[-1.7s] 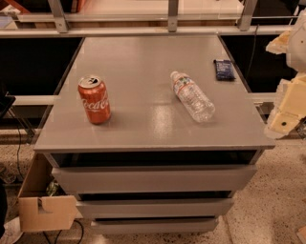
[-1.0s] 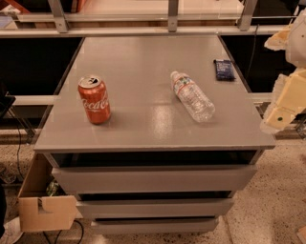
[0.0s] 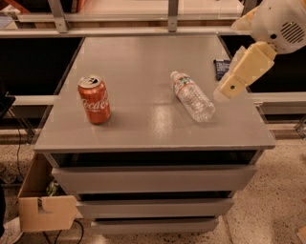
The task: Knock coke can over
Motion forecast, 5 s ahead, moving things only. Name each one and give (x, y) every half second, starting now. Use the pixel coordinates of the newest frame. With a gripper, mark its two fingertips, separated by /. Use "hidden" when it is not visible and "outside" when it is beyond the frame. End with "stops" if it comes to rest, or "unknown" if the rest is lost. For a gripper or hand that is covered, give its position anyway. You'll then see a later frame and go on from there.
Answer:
robot gripper: (218, 97)/(233, 27) (188, 108)/(207, 43) (159, 119)/(181, 60) (138, 121)/(167, 66) (126, 123)/(161, 71) (117, 123)/(155, 74) (103, 120)/(142, 73) (90, 115)/(129, 70) (78, 112)/(113, 69) (71, 105)/(98, 74) (74, 100)/(92, 80)

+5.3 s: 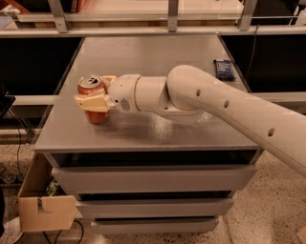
red coke can: (94, 100) (99, 97) (114, 87) (121, 79) (116, 78) (104, 87) (97, 95) (99, 101) (102, 104) (104, 105) (105, 104)
robot gripper: (76, 99)/(91, 82) (81, 97)/(94, 80) (97, 91)/(106, 73) (103, 85)/(110, 68) (100, 89)/(104, 71) (93, 102)/(94, 81) (91, 112)/(91, 90) (94, 118)/(93, 96) (97, 123)/(93, 101) stops

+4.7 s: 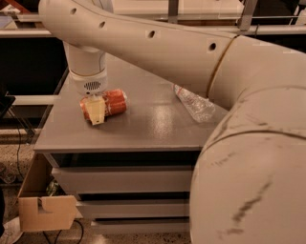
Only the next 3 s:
robot gripper: (98, 123)/(94, 101) (99, 122)/(96, 100) (102, 124)/(98, 95) (106, 127)/(100, 89) (110, 130)/(102, 82) (115, 124)/(109, 75) (120, 117)/(116, 68)

